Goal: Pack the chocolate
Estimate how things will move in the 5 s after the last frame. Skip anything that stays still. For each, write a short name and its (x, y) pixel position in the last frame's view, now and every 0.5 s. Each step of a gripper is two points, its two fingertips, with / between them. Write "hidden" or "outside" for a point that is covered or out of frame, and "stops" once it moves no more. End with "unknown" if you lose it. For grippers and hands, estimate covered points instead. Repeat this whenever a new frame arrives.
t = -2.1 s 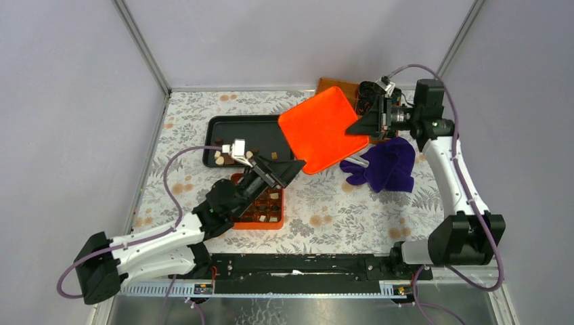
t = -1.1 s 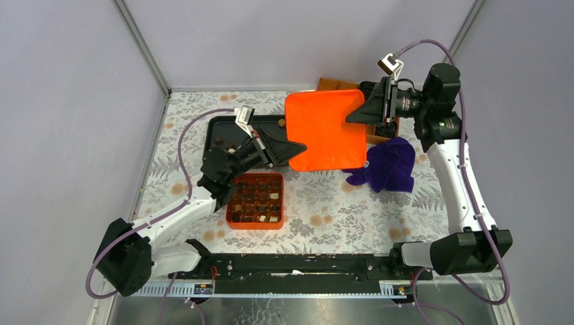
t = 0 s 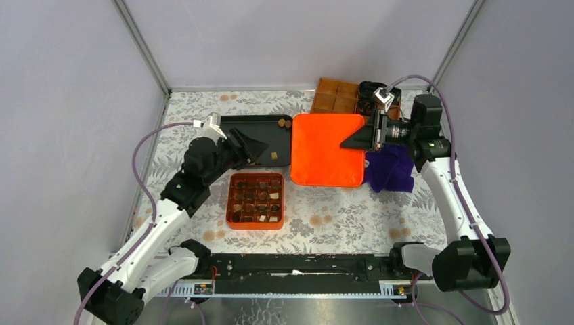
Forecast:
orange square lid: (328, 150) (327, 158) (326, 162) (322, 171) (317, 190) (315, 197) (314, 197) (314, 198) (313, 200) (315, 200) (321, 197)
orange box of chocolates: (256, 201) (256, 201) (264, 201) (297, 203) (310, 204) (312, 204) (311, 204) (311, 204) (312, 204) (315, 204) (320, 204)
robot's left gripper: (257, 150)/(268, 145) (218, 183)/(218, 183) (228, 196)/(228, 196) (271, 197)/(271, 197) (279, 199)/(281, 197) (260, 199)/(272, 190) (269, 209)/(280, 201) (276, 204)/(286, 197) (278, 206)/(288, 200) (283, 206)/(292, 201) (285, 205)/(293, 200)
robot's right gripper: (341, 144)/(342, 144) (340, 152)/(340, 152) (339, 154)/(340, 155) (333, 165)/(333, 166) (329, 190)/(329, 191) (322, 193)/(323, 194) (324, 193)/(325, 194) (325, 195)/(326, 196) (324, 197)/(325, 199) (324, 198)/(330, 203) (327, 191)/(339, 194)

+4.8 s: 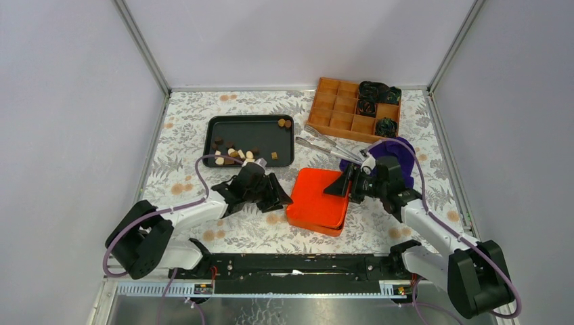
orange square lid: (318, 198) (325, 197) (329, 198) (330, 199) (331, 201) (329, 201) (328, 200) (317, 194) stops
orange box of chocolates: (317, 204) (323, 204) (327, 204) (329, 205) (330, 205) (329, 204) (327, 204) (317, 198) stops
robot's left gripper: (283, 206)/(292, 201) (287, 202)/(296, 198) (292, 199)/(301, 196) (294, 200)/(303, 196) (295, 200)/(305, 197) (299, 198)/(308, 195) (299, 200)/(310, 197) (290, 205)/(300, 200) (293, 207)/(303, 201) (293, 208)/(304, 202) (293, 204)/(306, 198)
robot's right gripper: (325, 190)/(334, 195) (330, 191)/(343, 197) (331, 190)/(344, 201) (336, 193)/(349, 208) (344, 194)/(360, 210) (347, 198)/(365, 212) (343, 200)/(355, 210) (334, 189)/(343, 193) (336, 177)/(352, 171) (342, 200)/(346, 190) (348, 205)/(353, 199)

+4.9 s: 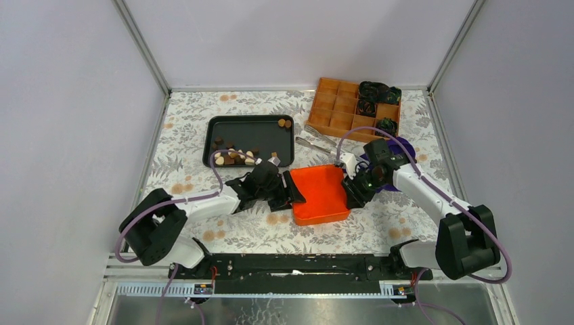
robot's left gripper: (292, 206)/(305, 200) (294, 202)/(306, 197) (294, 202)/(306, 197) (294, 203)/(306, 198) (294, 203)/(306, 198) (294, 203)/(306, 198) (294, 203)/(305, 199) (293, 199)/(306, 195) (280, 200)/(283, 198) (297, 218)/(303, 216) (257, 177)/(276, 172)
robot's right gripper: (348, 207)/(352, 200) (348, 204)/(357, 194) (345, 189)/(354, 185) (348, 186)/(355, 183) (351, 196)/(351, 194) (357, 201)/(358, 198) (346, 206)/(347, 204) (344, 194)/(348, 186) (356, 172)/(357, 171) (329, 168)/(332, 165) (360, 131)/(382, 115)

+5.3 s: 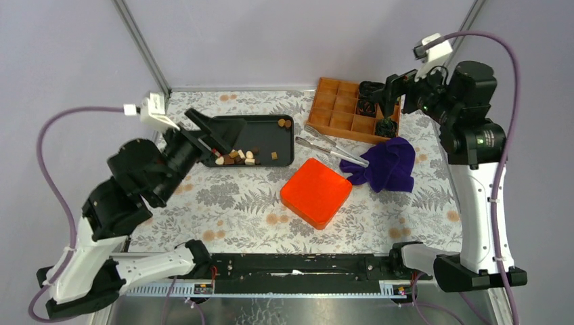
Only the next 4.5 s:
robot's left gripper: (225, 129)/(246, 121) (219, 127)/(243, 123) (213, 135)/(233, 131) (218, 135)/(236, 132) (216, 136)/(234, 133) (217, 137)/(235, 133) (218, 137)/(236, 133) (225, 143)/(246, 139) (228, 147)/(251, 143) (229, 140)/(248, 138)
robot's right gripper: (374, 92)/(404, 78) (395, 82)/(429, 78) (393, 85)/(426, 82) (391, 88)/(424, 85) (391, 88)/(424, 85) (390, 89)/(423, 87) (390, 89)/(422, 87) (376, 100)/(406, 96) (371, 108)/(399, 102) (372, 109)/(400, 103)

